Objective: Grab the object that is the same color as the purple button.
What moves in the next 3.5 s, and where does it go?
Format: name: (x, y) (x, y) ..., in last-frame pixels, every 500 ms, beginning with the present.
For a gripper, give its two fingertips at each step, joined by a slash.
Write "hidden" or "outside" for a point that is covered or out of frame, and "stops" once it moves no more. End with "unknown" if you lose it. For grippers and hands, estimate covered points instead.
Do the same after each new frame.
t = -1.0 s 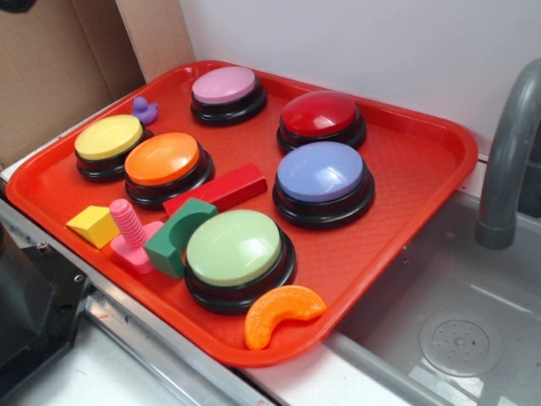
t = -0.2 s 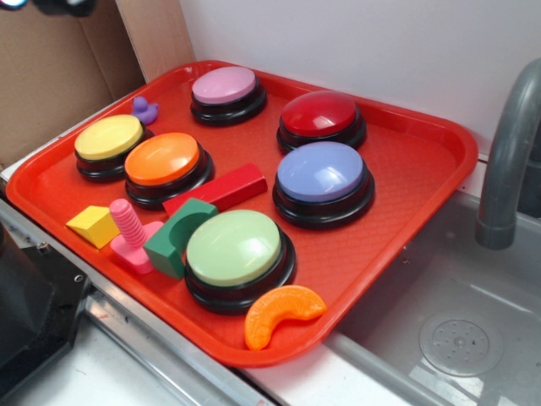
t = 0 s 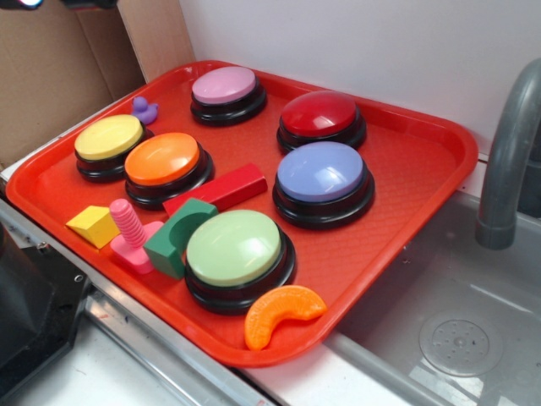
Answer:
small purple rubber duck: (145, 111) (145, 111) (145, 111) (145, 111) (145, 111) (142, 106) (142, 81) (152, 41)
robot's right gripper: (42, 9)/(103, 7) (73, 26)/(138, 11) (97, 65)/(151, 42) (104, 97)/(152, 75) (115, 120)/(160, 98) (123, 120)/(156, 103) (129, 90)/(166, 77) (153, 40)/(192, 31)

